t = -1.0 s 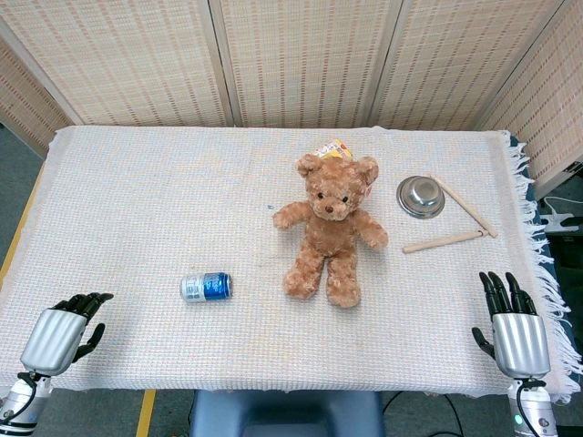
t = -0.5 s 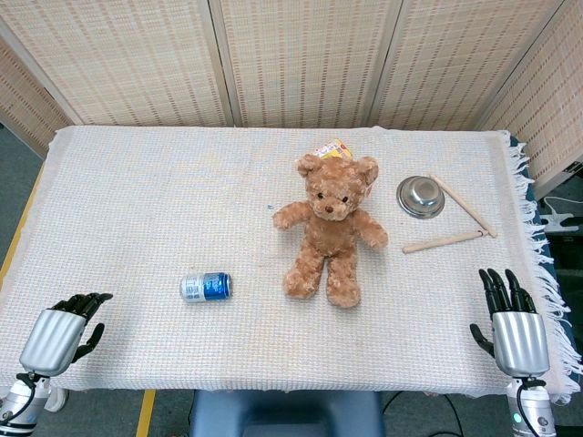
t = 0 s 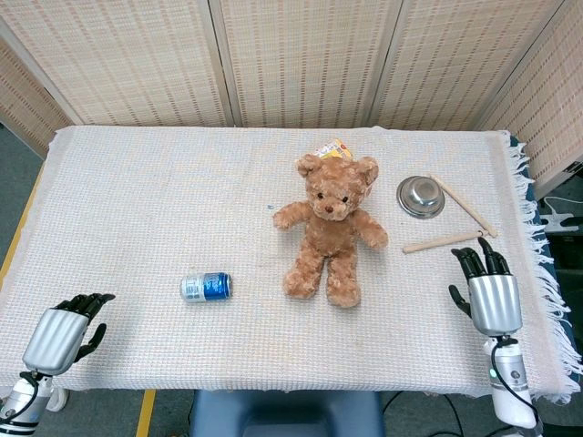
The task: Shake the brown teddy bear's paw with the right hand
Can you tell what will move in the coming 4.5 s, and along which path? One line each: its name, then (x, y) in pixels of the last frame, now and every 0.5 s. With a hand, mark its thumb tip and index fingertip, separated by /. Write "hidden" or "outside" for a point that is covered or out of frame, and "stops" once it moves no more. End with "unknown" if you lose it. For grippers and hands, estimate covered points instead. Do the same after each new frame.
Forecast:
right robot hand: (451, 287)/(453, 250) (420, 269)/(418, 234) (394, 260)/(390, 231) (380, 254)/(377, 228) (381, 247)/(377, 220) (381, 245)/(378, 221) (384, 239)/(382, 217) (386, 239)/(386, 219) (387, 228)/(389, 215) (385, 235)/(388, 222)

